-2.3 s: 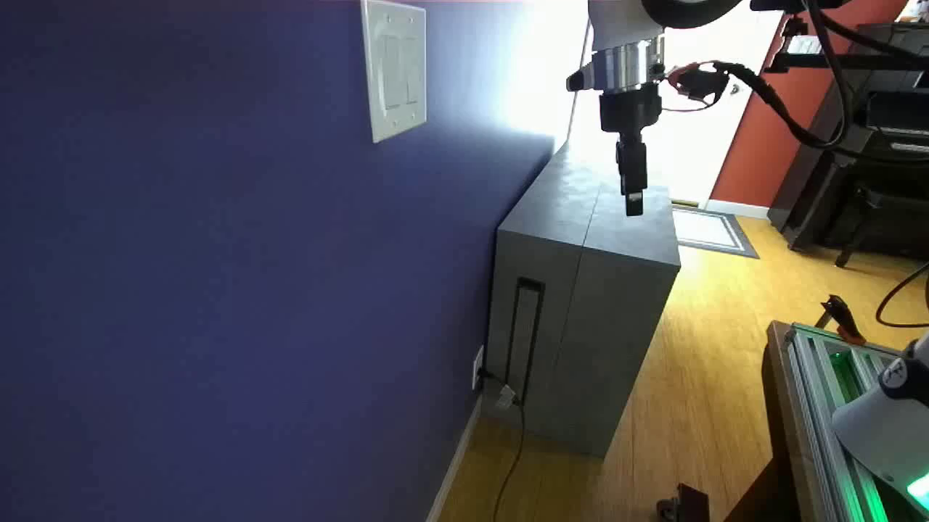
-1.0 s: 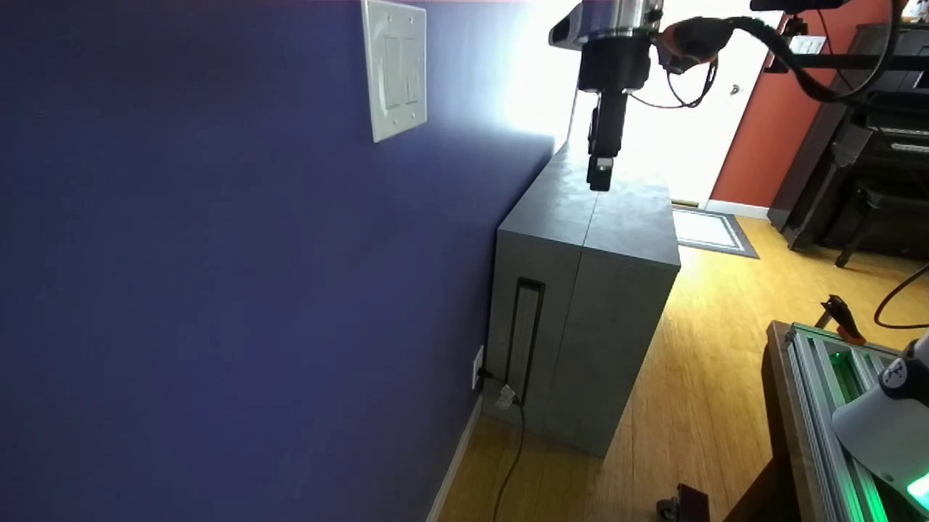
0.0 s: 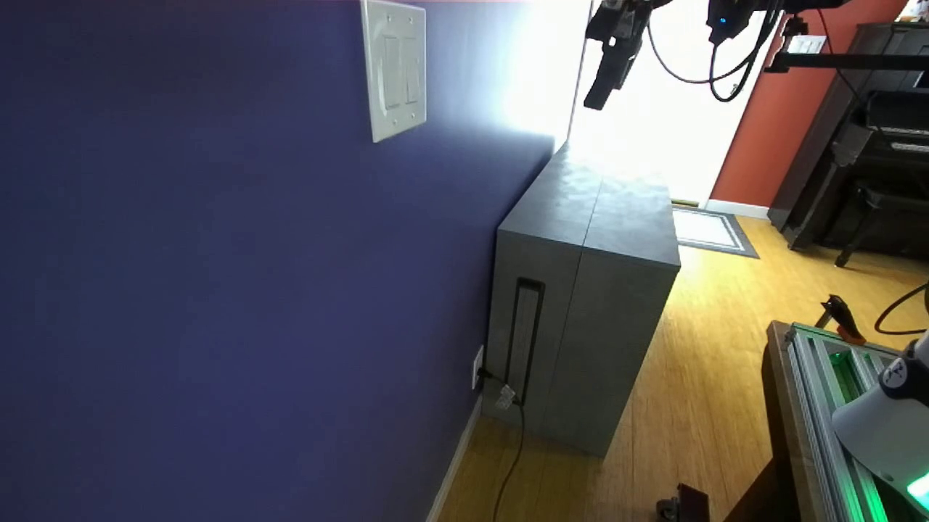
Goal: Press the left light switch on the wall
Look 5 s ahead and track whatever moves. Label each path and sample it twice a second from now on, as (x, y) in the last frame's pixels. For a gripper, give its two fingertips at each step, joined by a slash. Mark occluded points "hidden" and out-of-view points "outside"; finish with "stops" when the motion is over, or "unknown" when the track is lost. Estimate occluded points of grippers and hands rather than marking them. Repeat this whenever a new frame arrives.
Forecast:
gripper: (593, 108)/(597, 44) (586, 106)/(588, 39) (521, 86)/(503, 1) (447, 36)/outside (411, 37)/(409, 31) (412, 52)/(410, 45) (404, 48)/(403, 43) stops

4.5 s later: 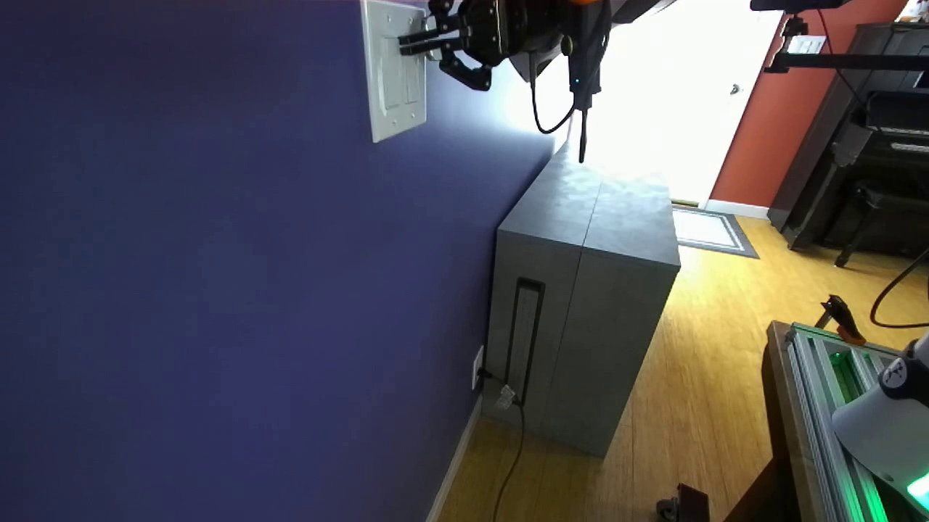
gripper: (402, 52)/(401, 47) (402, 53)/(401, 48) (409, 50)/(407, 45) (419, 50)/(418, 44) (414, 55)/(413, 49) (406, 51)/(404, 46) (401, 54)/(400, 49) (403, 59)/(401, 53) (450, 65)/(449, 60) (553, 36)/(550, 27) outside

